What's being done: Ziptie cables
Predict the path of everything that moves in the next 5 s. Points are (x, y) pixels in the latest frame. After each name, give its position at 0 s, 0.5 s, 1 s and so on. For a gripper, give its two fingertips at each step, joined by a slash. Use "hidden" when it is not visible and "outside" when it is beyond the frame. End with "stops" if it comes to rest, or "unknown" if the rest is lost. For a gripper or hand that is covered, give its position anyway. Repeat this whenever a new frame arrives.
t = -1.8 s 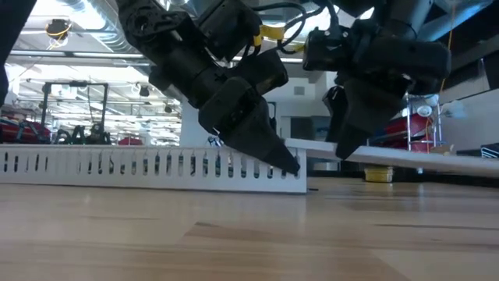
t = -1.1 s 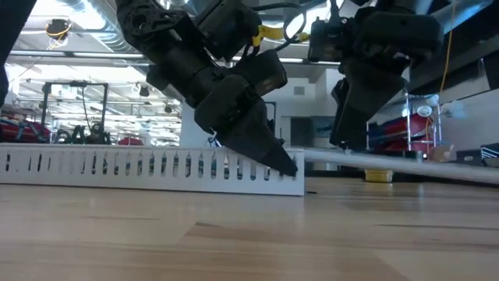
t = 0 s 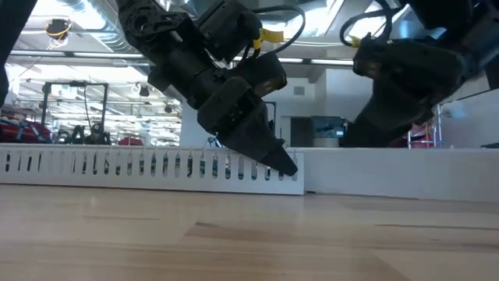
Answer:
white slotted cable duct: (151, 169) (151, 169) (151, 169) (146, 168) (137, 168) stops
long white duct cover: (402, 173) (402, 176) (402, 175) (400, 164) (398, 161) (393, 182) (393, 193) stops
robot's left gripper: (293, 173)/(292, 173) (294, 172)/(293, 172) (294, 172)/(293, 172) (284, 179)/(280, 182) (260, 189)/(252, 193) (260, 190)/(252, 195) (260, 190)/(252, 195) (267, 186)/(260, 190) stops
robot's right gripper: (346, 146)/(346, 156) (363, 114)/(352, 137) (389, 179)/(380, 171) (408, 159)/(408, 159) (442, 186)/(442, 186) (423, 190)/(405, 194) (366, 113)/(358, 122) (381, 186)/(366, 185) (363, 172)/(352, 168) (372, 214)/(362, 202) (373, 213)/(365, 204)

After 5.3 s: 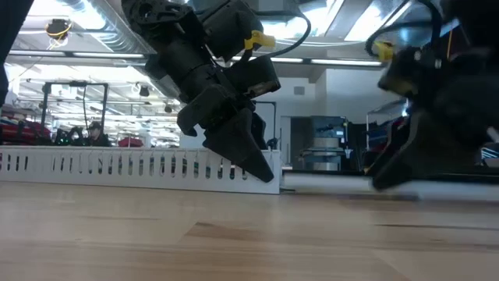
robot's left gripper: (273, 179)/(266, 183) (271, 169)/(264, 171) (261, 175)/(253, 177) (260, 177)/(251, 180) (256, 181)/(245, 186) (256, 181)/(245, 186) (261, 177)/(253, 180) (247, 168)/(231, 171) (243, 167)/(230, 168) (256, 174)/(245, 176) (259, 171)/(251, 173)
robot's right gripper: (377, 189)/(368, 185) (375, 140)/(372, 142) (336, 160)/(347, 157) (317, 181)/(327, 175) (312, 199)/(321, 194) (307, 187)/(315, 184) (302, 173)/(308, 173) (299, 169)/(304, 168) (300, 169)/(303, 169) (315, 152)/(318, 156) (331, 172)/(331, 172)

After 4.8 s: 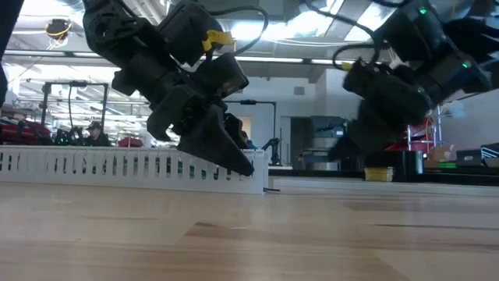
white slotted cable duct: (133, 168) (133, 168) (133, 168) (133, 168) (133, 168) (134, 168) (134, 168) (134, 168) (134, 168) (130, 167) (123, 167)
long white duct cover: (386, 186) (386, 186) (386, 186) (386, 186) (384, 175) (381, 149) (381, 144) (379, 153) (372, 167) (367, 161) (361, 164)
robot's right gripper: (327, 156)/(327, 160) (324, 165)/(327, 165) (324, 195)/(328, 190) (321, 201)/(324, 198) (318, 179)/(319, 179) (307, 129)/(302, 140) (314, 142)/(309, 148) (311, 147)/(306, 155) (296, 163)/(293, 165) (285, 158)/(282, 159) (260, 152)/(260, 152)

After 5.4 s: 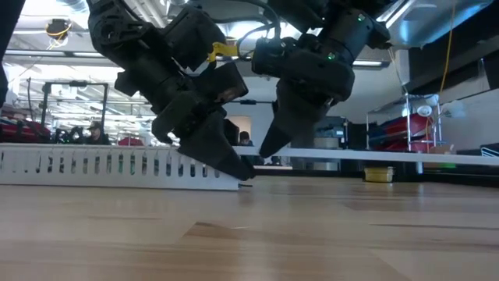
long white duct cover: (358, 155) (357, 155) (357, 155) (355, 154) (349, 154) (346, 165) (343, 166) (342, 166) (342, 163) (341, 157) (341, 155)
robot's left gripper: (254, 176)/(247, 178) (241, 152)/(228, 151) (207, 163)/(192, 162) (207, 171)/(196, 171) (207, 171)/(197, 170) (206, 171)/(195, 171) (205, 172)/(192, 172) (198, 157)/(181, 153) (209, 142)/(197, 136) (181, 174)/(164, 176) (187, 172)/(169, 173)
robot's right gripper: (264, 154)/(263, 155) (266, 155)/(264, 155) (266, 155)/(265, 156) (265, 154)/(263, 154) (251, 150)/(251, 152) (240, 155)/(242, 156) (238, 153)/(241, 156) (238, 153)/(241, 156) (239, 154)/(242, 157) (231, 149)/(235, 153) (217, 137)/(222, 142)

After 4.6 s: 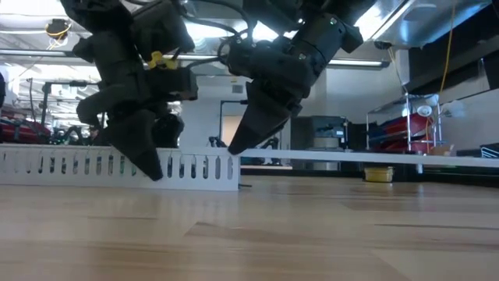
robot's left gripper: (178, 176)/(160, 179) (188, 171)/(169, 171) (187, 171)/(168, 171) (192, 168)/(175, 167) (194, 167)/(176, 166) (194, 167)/(177, 165) (193, 167)/(176, 166) (193, 167)/(176, 166) (193, 167)/(176, 166) (192, 167)/(173, 165) (191, 167)/(171, 166)
robot's right gripper: (231, 149)/(234, 152) (213, 137)/(219, 141) (220, 114)/(225, 120) (240, 80)/(244, 109) (236, 91)/(248, 109) (230, 115)/(237, 131) (219, 151)/(228, 155) (218, 150)/(226, 154) (220, 152)/(226, 154) (214, 153)/(221, 156) (209, 154)/(218, 158)

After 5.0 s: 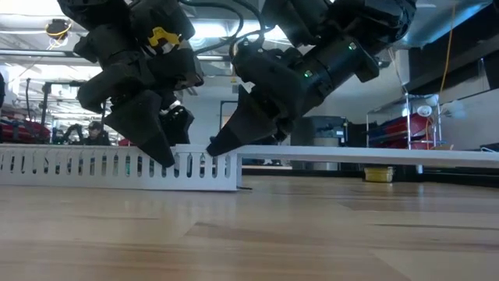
long white duct cover: (337, 154) (337, 155) (333, 154) (328, 154) (327, 154) (327, 154) (327, 154) (327, 154) (322, 154) (308, 150) (290, 145)
robot's left gripper: (191, 167)/(171, 166) (189, 169)/(170, 169) (188, 168)/(174, 169) (190, 168)/(176, 168) (191, 167)/(176, 167) (195, 168)/(178, 169) (158, 146)/(135, 141) (167, 156)/(150, 154) (168, 158)/(153, 156) (156, 165)/(139, 164) (143, 167)/(124, 166)
robot's right gripper: (209, 154)/(218, 158) (209, 154)/(218, 158) (203, 149)/(213, 154) (189, 152)/(201, 156) (187, 149)/(199, 153) (188, 150)/(200, 153) (190, 152)/(201, 155) (191, 152)/(201, 155) (186, 148)/(197, 152) (157, 149)/(171, 153) (143, 143)/(159, 148)

